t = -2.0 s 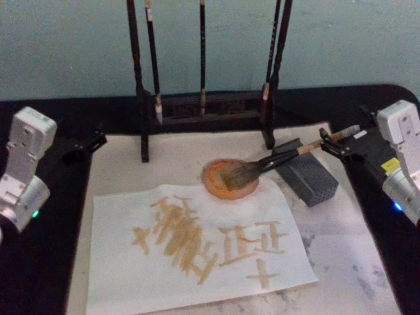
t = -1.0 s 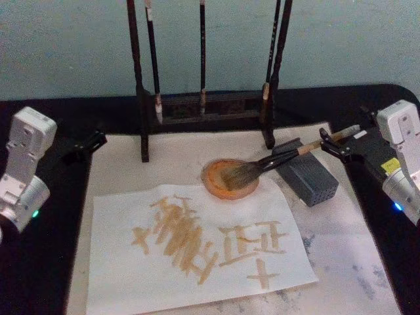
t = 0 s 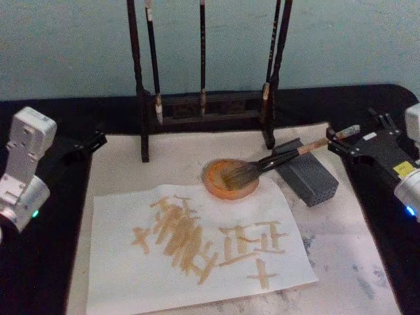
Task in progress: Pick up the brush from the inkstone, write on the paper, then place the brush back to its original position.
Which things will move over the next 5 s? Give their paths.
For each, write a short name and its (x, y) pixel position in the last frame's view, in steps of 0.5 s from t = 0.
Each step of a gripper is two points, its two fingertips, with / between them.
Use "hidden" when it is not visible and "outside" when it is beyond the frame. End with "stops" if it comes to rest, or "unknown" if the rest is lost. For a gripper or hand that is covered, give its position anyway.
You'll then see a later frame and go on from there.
robot's right gripper: (330, 133)/(369, 115) (336, 145)/(374, 128) (340, 153)/(370, 146) (344, 153)/(365, 156) (352, 143)/(369, 152) (346, 136)/(361, 146) (340, 129)/(351, 141) (334, 127)/(343, 139) (327, 125)/(335, 137) (327, 125)/(335, 137) (328, 127)/(334, 134)

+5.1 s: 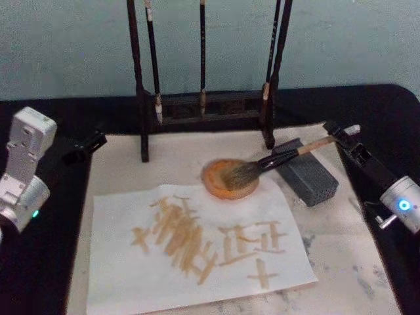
large calligraphy brush: (283, 157) (285, 154) (288, 151) (284, 148) (272, 152) (240, 179) (218, 196) (224, 197) (256, 192) (285, 184) (264, 182)
robot's right gripper: (329, 127)/(333, 134) (331, 130)/(333, 133) (334, 126)/(335, 128) (341, 112)/(342, 114) (315, 111)/(317, 111) (267, 135)/(270, 131) (226, 159)/(230, 154) (234, 159)/(238, 154) (277, 153)/(281, 149) (323, 147)/(326, 143) (294, 137)/(298, 133)

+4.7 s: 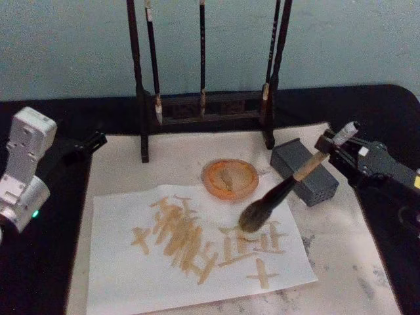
large calligraphy brush: (292, 180) (246, 182) (224, 198) (237, 202) (247, 193) (257, 184) (255, 182) (233, 205) (249, 210) (268, 187) (279, 154)
robot's right gripper: (322, 143)/(326, 139) (275, 140)/(278, 136) (249, 156)/(252, 152) (265, 161)/(268, 158) (292, 156)/(295, 153) (322, 147)/(325, 144) (287, 139)/(290, 135) (252, 166)/(254, 162) (279, 170)/(282, 168) (315, 163)/(318, 161) (325, 120)/(327, 118)

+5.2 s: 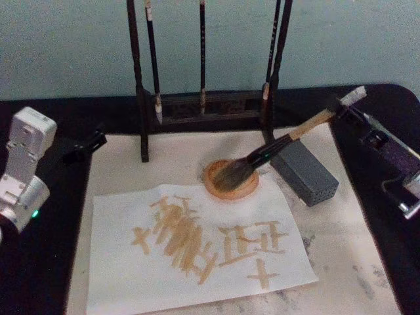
large calligraphy brush: (283, 140) (283, 130) (280, 132) (281, 139) (283, 146) (284, 147) (285, 148) (283, 153) stops
robot's right gripper: (330, 101)/(331, 101) (331, 87)/(331, 88) (326, 99)/(327, 101) (326, 108)/(326, 109) (328, 116)/(329, 118) (330, 119)/(331, 121) (329, 119)/(330, 121) (330, 115)/(335, 123) (335, 116)/(346, 125) (341, 119)/(356, 125) (356, 119)/(375, 123)

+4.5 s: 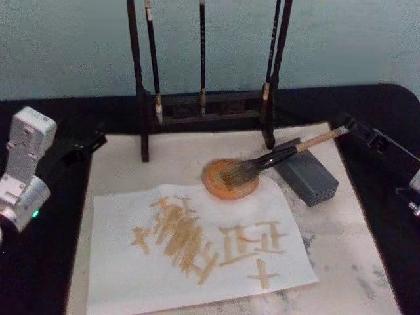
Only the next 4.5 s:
robot's right gripper: (341, 119)/(356, 125) (356, 119)/(375, 123) (356, 118)/(382, 114) (322, 137)/(353, 115) (294, 161)/(326, 131) (276, 184)/(305, 151) (265, 202)/(292, 167) stops

